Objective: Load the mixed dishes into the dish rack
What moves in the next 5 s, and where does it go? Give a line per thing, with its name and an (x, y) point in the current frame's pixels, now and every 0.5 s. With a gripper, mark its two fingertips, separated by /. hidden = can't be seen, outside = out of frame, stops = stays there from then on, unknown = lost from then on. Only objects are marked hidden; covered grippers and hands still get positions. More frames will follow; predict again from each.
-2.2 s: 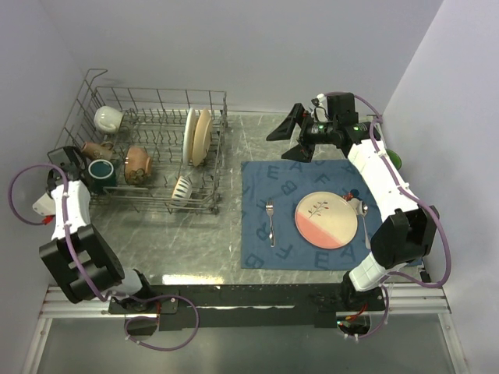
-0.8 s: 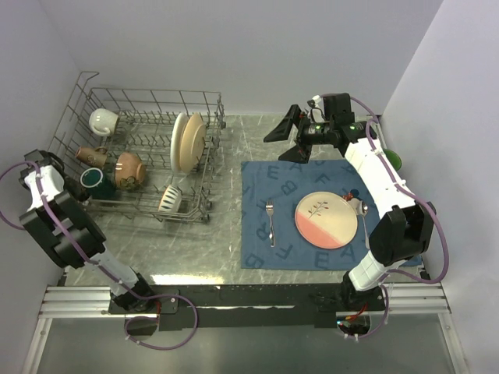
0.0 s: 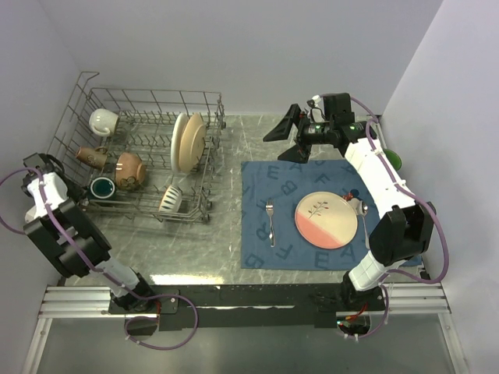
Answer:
wire dish rack: (139, 153) (140, 153) (143, 152) (143, 152) (143, 152) (144, 151) (145, 149) (150, 143) stops
dark teal mug: (101, 189) (103, 187) (105, 182) (105, 182) (104, 182) (106, 182) (109, 181) (118, 178) (124, 176) stops
small brown mug: (92, 157) (93, 156) (97, 152) (97, 152) (97, 152) (97, 151) (98, 150) stops
brown ceramic bowl: (130, 171) (131, 170) (133, 167) (133, 167) (133, 167) (135, 166) (138, 164) (144, 159) (147, 157) stops
white plate: (180, 142) (183, 142) (187, 140) (187, 140) (187, 140) (188, 138) (190, 136) (194, 128) (196, 124) stops
tan plate: (193, 143) (194, 142) (198, 141) (198, 141) (198, 141) (199, 139) (200, 136) (204, 128) (207, 124) stops
striped bowl: (170, 200) (172, 198) (175, 196) (175, 196) (175, 196) (177, 193) (182, 190) (190, 183) (194, 178) stops
robot's left gripper: (80, 196)/(72, 191) (80, 192)/(64, 181) (99, 172)/(85, 157) (85, 133)/(70, 117) (60, 116)/(61, 85) (62, 111)/(85, 88) (72, 117)/(100, 101) (88, 134)/(116, 121) (114, 169)/(142, 160) (110, 172)/(138, 167) (110, 173)/(138, 169)
robot's right gripper: (264, 139)/(277, 157) (263, 142)/(276, 159) (264, 144)/(278, 161) (233, 171)/(256, 170) (203, 188)/(225, 182) (204, 191)/(209, 190) (213, 184)/(213, 184) (224, 166)/(233, 165) (226, 172)/(251, 170) (239, 170)/(264, 169) (240, 171)/(264, 170)

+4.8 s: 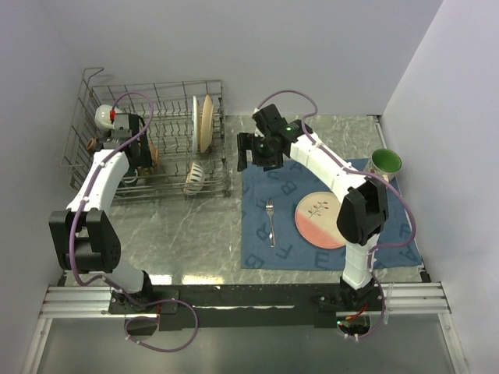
wire dish rack: (152, 140) (152, 140) (152, 140) (152, 140) (151, 142) (142, 151) (136, 157) (136, 160) (133, 166) stops
dark teal mug: (126, 176) (126, 176) (126, 176) (124, 176) (120, 178) (109, 183) (101, 188) (101, 190) (100, 197) (90, 201) (89, 201)
white mug: (109, 117) (109, 117) (109, 117) (109, 117) (108, 118) (104, 126) (100, 131) (100, 133) (98, 140) stops
small brown mug: (101, 147) (101, 147) (101, 147) (100, 147) (99, 148) (97, 154) (95, 159) (94, 161) (91, 169) stops
brown ceramic bowl: (147, 157) (147, 157) (147, 157) (147, 157) (145, 158) (136, 168) (130, 175) (129, 178) (128, 185) stops
white plate: (196, 124) (196, 124) (196, 124) (196, 124) (193, 126) (178, 136) (169, 144) (171, 146) (171, 153) (176, 156) (176, 157)
tan plate: (207, 124) (207, 124) (207, 124) (207, 124) (204, 126) (192, 136) (183, 143) (183, 145) (182, 151) (188, 155) (189, 155)
striped bowl: (194, 178) (194, 178) (194, 178) (194, 178) (192, 181) (179, 194) (171, 203) (170, 205) (169, 214) stops
robot's left gripper: (112, 170)/(140, 166) (112, 173)/(141, 171) (112, 176)/(140, 175) (112, 184)/(136, 182) (103, 183)/(126, 172) (90, 188)/(108, 172) (88, 197)/(104, 179) (84, 198)/(99, 178) (79, 205)/(93, 182) (65, 217)/(76, 192) (67, 217)/(78, 192)

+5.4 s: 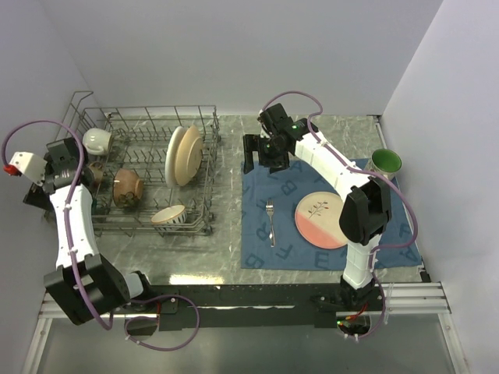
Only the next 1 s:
robot's left gripper: (53, 209)/(65, 181) (87, 169)/(111, 148) (123, 158)/(149, 143)
robot's right gripper: (246, 172)/(270, 171) (248, 162)/(273, 162) (252, 153)/(276, 154)

